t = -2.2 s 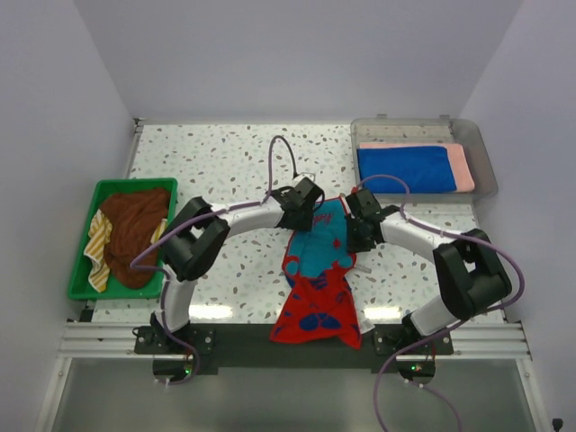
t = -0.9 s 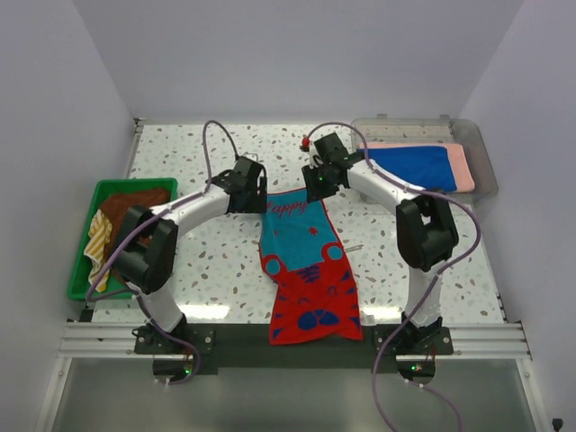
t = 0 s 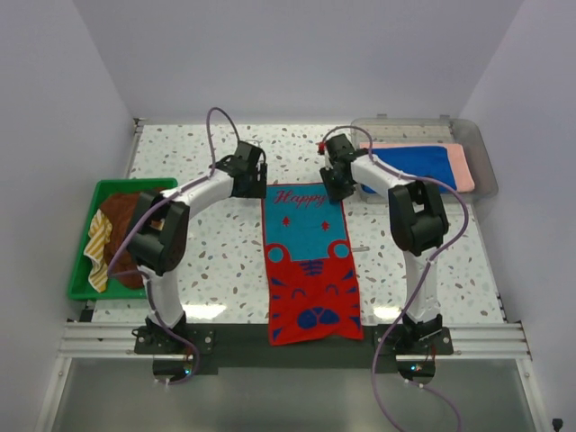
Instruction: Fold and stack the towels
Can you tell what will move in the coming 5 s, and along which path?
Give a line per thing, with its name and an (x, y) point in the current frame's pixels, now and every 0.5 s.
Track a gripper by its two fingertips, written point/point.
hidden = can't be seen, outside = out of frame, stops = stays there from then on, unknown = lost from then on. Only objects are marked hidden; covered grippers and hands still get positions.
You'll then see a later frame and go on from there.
red and teal tiger towel: (311, 264) (311, 264) (311, 264) (309, 262) (307, 261) (302, 247) (291, 204) (292, 216) (294, 230) (293, 233) (293, 235)
robot's left gripper: (239, 194)/(260, 195) (251, 181)/(267, 185) (253, 186)/(269, 190) (257, 186)/(268, 189) (266, 185)/(266, 185) (255, 180)/(255, 180) (246, 134)/(246, 134) (248, 174)/(248, 174) (253, 209)/(253, 209) (249, 197)/(249, 197) (254, 243)/(254, 243)
robot's right gripper: (331, 202)/(338, 200) (333, 179)/(344, 174) (329, 185)/(339, 180) (331, 185)/(332, 185) (328, 187)/(329, 186) (323, 178)/(324, 177) (319, 129)/(319, 129) (327, 169)/(328, 168) (334, 202)/(335, 201) (333, 198)/(334, 198) (336, 228)/(337, 228)

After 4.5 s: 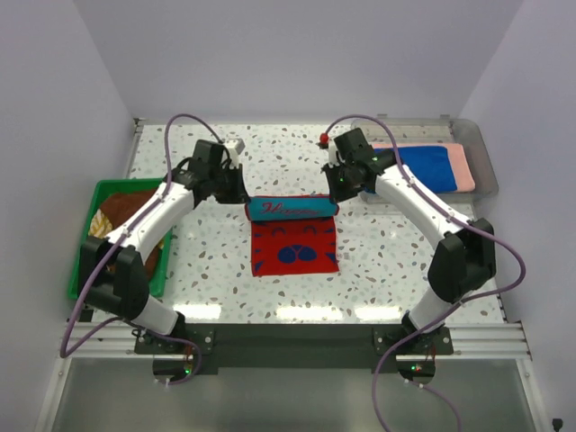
robot's left gripper: (249, 201)/(249, 201) (253, 243)/(253, 243) (249, 218)/(249, 218) (248, 238)/(248, 238) (245, 253)/(249, 253) (234, 259)/(251, 258) (241, 267)/(255, 264) (249, 272)/(260, 270) (253, 270)/(263, 269) (253, 272)/(262, 271) (258, 271)/(261, 270)
robot's right gripper: (333, 200)/(334, 200) (335, 231)/(336, 231) (333, 222)/(333, 222) (331, 240)/(332, 240) (331, 256)/(335, 255) (326, 284)/(335, 281) (330, 268)/(345, 267) (328, 262)/(338, 263) (332, 263)/(332, 263) (333, 266)/(334, 267) (332, 260)/(333, 260)

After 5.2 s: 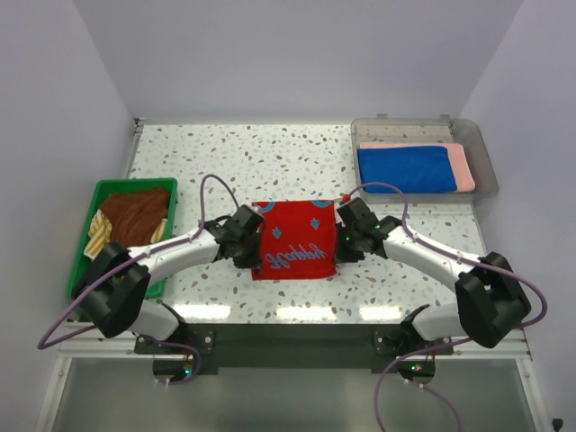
red and teal tiger towel: (294, 239) (295, 239) (295, 239) (297, 242) (300, 247) (300, 247) (300, 247) (300, 247) (299, 247) (299, 247) (297, 251)
robot's left gripper: (261, 267)/(261, 267) (259, 268)/(259, 268) (257, 264)/(257, 264) (249, 269)/(249, 269) (249, 273)/(249, 273) (253, 272)/(261, 271) (256, 279)/(262, 278) (255, 277)/(262, 276) (264, 272)/(264, 272) (265, 254)/(265, 254) (252, 279)/(252, 279)
robot's right gripper: (333, 260)/(333, 260) (337, 260)/(339, 260) (336, 255)/(336, 255) (340, 274)/(340, 274) (341, 278)/(341, 278) (341, 278)/(341, 278) (341, 278)/(341, 278) (341, 277)/(341, 277) (341, 277)/(341, 277) (338, 260)/(338, 260) (337, 284)/(337, 284)

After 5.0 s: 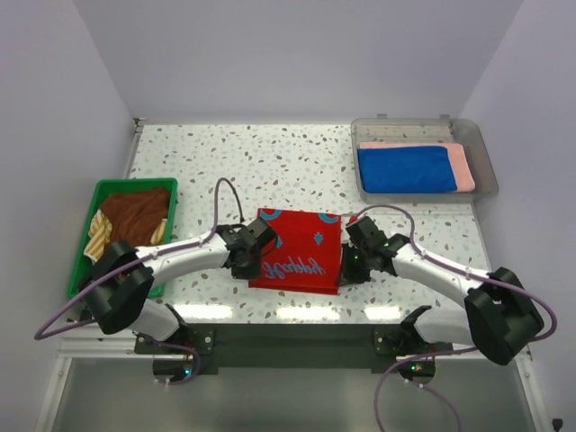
red and teal tiger towel: (297, 251) (298, 250) (297, 251) (297, 254) (297, 254) (295, 255) (295, 255) (292, 257) (286, 262) (281, 265) (281, 265)
robot's left gripper: (252, 278)/(252, 278) (254, 277)/(254, 277) (247, 273)/(247, 273) (250, 279)/(250, 279) (250, 277)/(250, 277) (225, 272)/(252, 274) (251, 255)/(265, 256) (247, 279)/(255, 278) (244, 284)/(251, 283) (235, 278)/(261, 276) (231, 224)/(257, 230)
robot's right gripper: (337, 283)/(337, 283) (336, 281)/(336, 281) (333, 284)/(333, 284) (331, 292)/(332, 293) (337, 292)/(342, 293) (331, 256)/(338, 256) (326, 262)/(330, 263) (323, 258)/(327, 258) (323, 239)/(326, 239) (331, 230)/(338, 230) (326, 221)/(334, 215)

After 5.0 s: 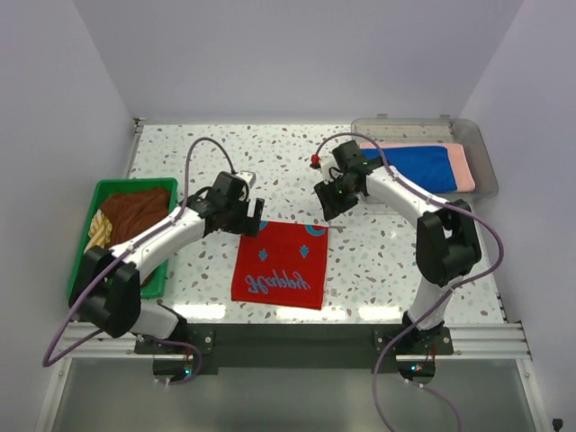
red and teal tiger towel: (281, 265) (281, 265) (282, 263) (291, 254) (294, 251) (294, 247) (294, 243) (293, 234) (294, 242) (294, 246) (293, 247)
robot's left gripper: (230, 225)/(257, 231) (237, 212)/(258, 224) (244, 211)/(259, 224) (249, 209)/(258, 217) (256, 208)/(262, 214) (256, 212)/(260, 216) (255, 212)/(255, 212) (250, 194)/(250, 194) (250, 237)/(250, 237) (250, 257)/(250, 257) (251, 261)/(253, 261)
robot's right gripper: (326, 219)/(335, 213) (321, 227)/(329, 221) (325, 230)/(325, 229) (330, 215)/(330, 215) (331, 214)/(331, 214) (332, 213)/(332, 213) (331, 210)/(331, 210) (330, 188)/(330, 188) (336, 225)/(337, 225) (336, 243)/(336, 243) (333, 250)/(338, 248)

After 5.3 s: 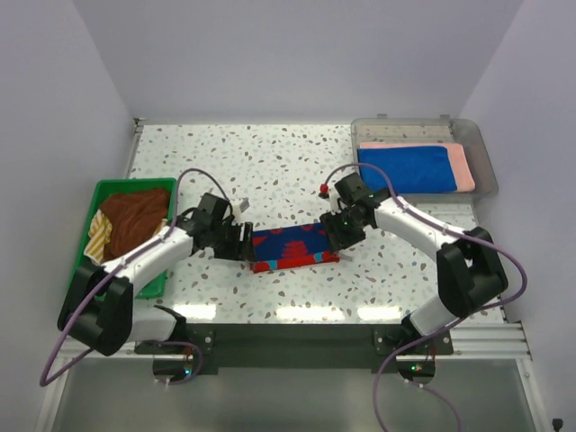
red and teal tiger towel: (293, 247) (293, 247) (292, 246) (288, 246) (286, 244) (284, 236) stops
robot's left gripper: (240, 259)/(256, 260) (256, 253)/(266, 253) (256, 265)/(260, 265) (248, 239)/(265, 237) (247, 237)/(254, 236) (244, 210)/(261, 210) (283, 215)/(309, 230) (314, 241)/(332, 256) (315, 239)/(333, 249) (315, 244)/(328, 251) (317, 250)/(317, 250)
robot's right gripper: (330, 252)/(341, 247) (322, 252)/(329, 250) (331, 262)/(334, 262) (322, 227)/(328, 227) (313, 228)/(318, 228) (310, 219)/(323, 220) (350, 212)/(378, 219) (359, 240)/(387, 247) (358, 247)/(386, 254) (358, 249)/(386, 256) (350, 241)/(375, 251)

